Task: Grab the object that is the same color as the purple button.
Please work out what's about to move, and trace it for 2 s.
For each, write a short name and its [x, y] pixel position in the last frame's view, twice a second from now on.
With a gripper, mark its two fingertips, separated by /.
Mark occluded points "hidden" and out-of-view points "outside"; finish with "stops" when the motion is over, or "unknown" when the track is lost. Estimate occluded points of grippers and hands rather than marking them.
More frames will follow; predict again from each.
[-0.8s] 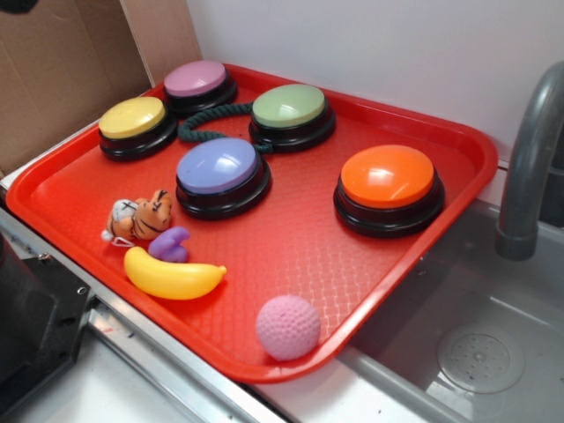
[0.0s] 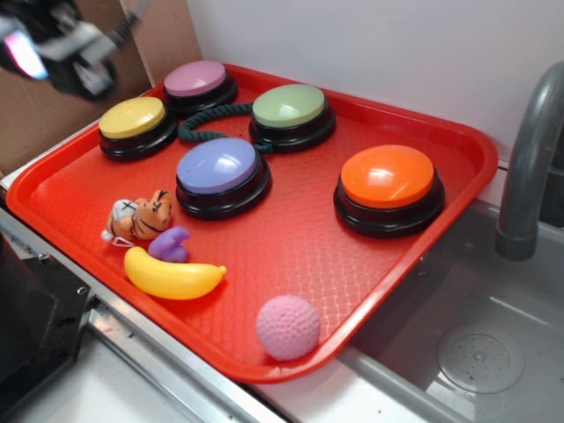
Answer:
purple rubber duck: [169, 245] [170, 245] [170, 247] [161, 201] [149, 124]
small plush tiger: [138, 219] [135, 221] [131, 223] [129, 218] [127, 208]
robot's right gripper: [55, 81]/[105, 96] [149, 217]/[206, 230] [170, 254]/[225, 264] [166, 256]/[205, 265] [156, 134]/[188, 146]

